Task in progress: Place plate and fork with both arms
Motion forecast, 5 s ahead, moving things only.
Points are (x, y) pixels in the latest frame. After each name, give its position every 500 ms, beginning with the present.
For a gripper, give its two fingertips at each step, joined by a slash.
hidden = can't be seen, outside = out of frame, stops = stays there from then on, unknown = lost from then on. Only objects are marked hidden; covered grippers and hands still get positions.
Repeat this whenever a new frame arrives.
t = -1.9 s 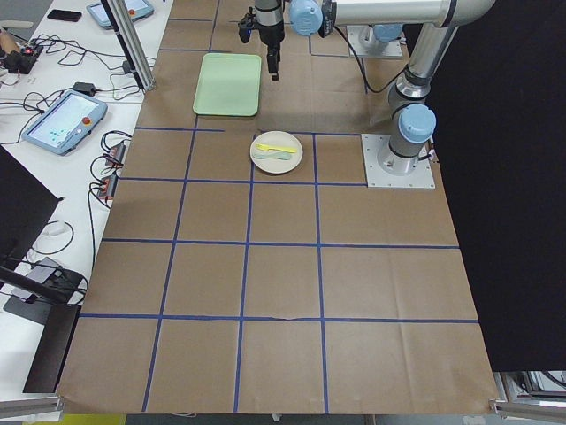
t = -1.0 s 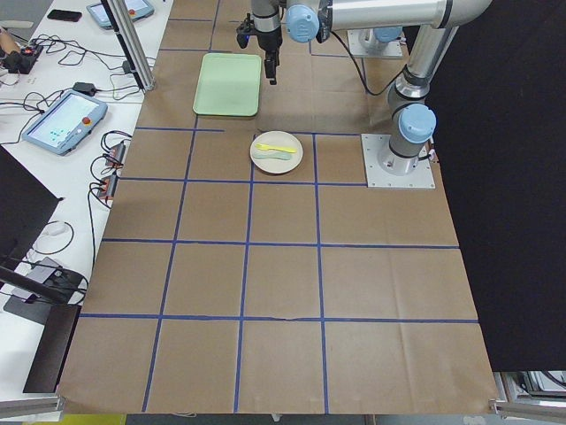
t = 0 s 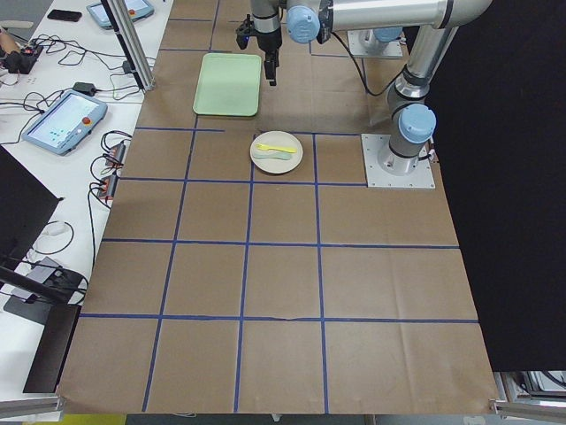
white round plate: (276, 152) (276, 152) (276, 152) (276, 152) (276, 152) (276, 152) (275, 152) (274, 151) (269, 143) (261, 122) hidden
robot's left gripper: (274, 96)/(275, 78) (280, 137)/(282, 116) (283, 167)/(282, 145) (277, 184)/(277, 161) (275, 184)/(275, 165) (276, 181)/(276, 169) (275, 175)/(275, 170) (275, 172)/(275, 170) (271, 164)/(271, 163) (261, 135)/(261, 134) (239, 110)/(239, 109)

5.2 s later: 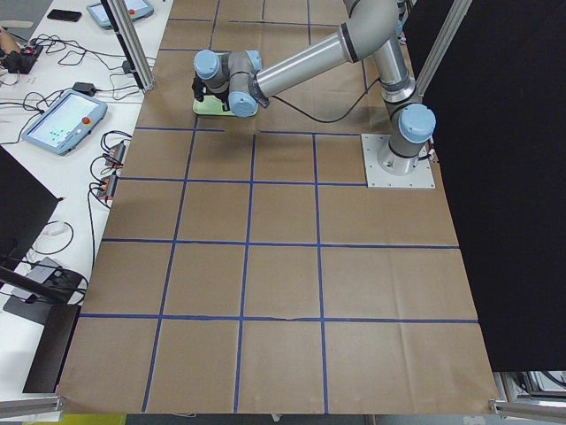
robot's left gripper: (231, 104)/(231, 103) (224, 98)/(224, 98) (224, 95)/(224, 94) (223, 96)/(223, 96) (219, 97)/(219, 96) (219, 98)/(219, 95) (222, 94)/(223, 86) (239, 73)/(241, 54) (274, 49)/(276, 31) (278, 49)/(285, 31) (270, 48)/(279, 31)
robot's right gripper: outside outside outside outside outside outside outside outside outside outside (241, 6)/outside

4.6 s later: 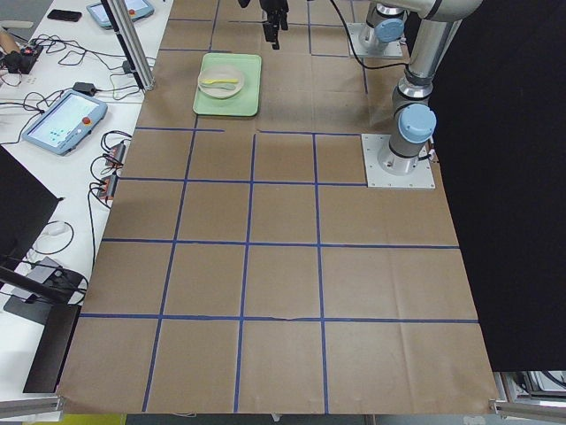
robot's left gripper: (277, 50)/(284, 32) (270, 48)/(278, 31) (274, 53)/(281, 35) (277, 55)/(284, 37) (276, 54)/(283, 37) (276, 51)/(281, 33) (277, 52)/(280, 34) (279, 54)/(282, 36) (279, 57)/(281, 39) stops
robot's right gripper: outside (234, 13)/(235, 0) (222, 41)/(223, 28) (217, 58)/(218, 45) (220, 70)/(221, 59) (222, 77)/(223, 70) (223, 80)/(224, 73) (222, 83)/(223, 77) stops

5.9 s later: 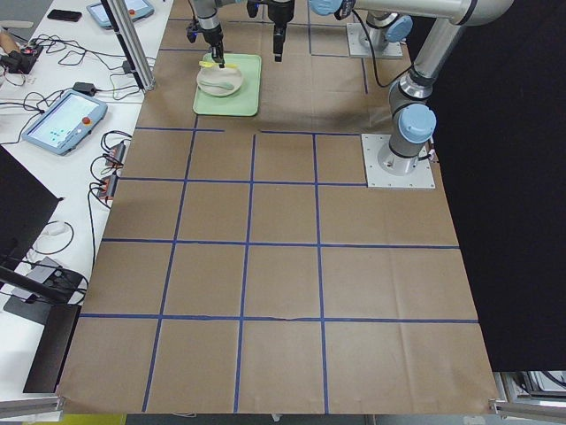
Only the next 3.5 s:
yellow plastic fork: (218, 65) (226, 51) (227, 46) (228, 49) (228, 54) (229, 59) stops
robot's right gripper: (223, 64)/(223, 62) (230, 49)/(230, 47) (230, 53)/(231, 50) (230, 60)/(231, 58) (227, 57)/(229, 48) (230, 39)/(232, 26) (248, 11)/outside outside

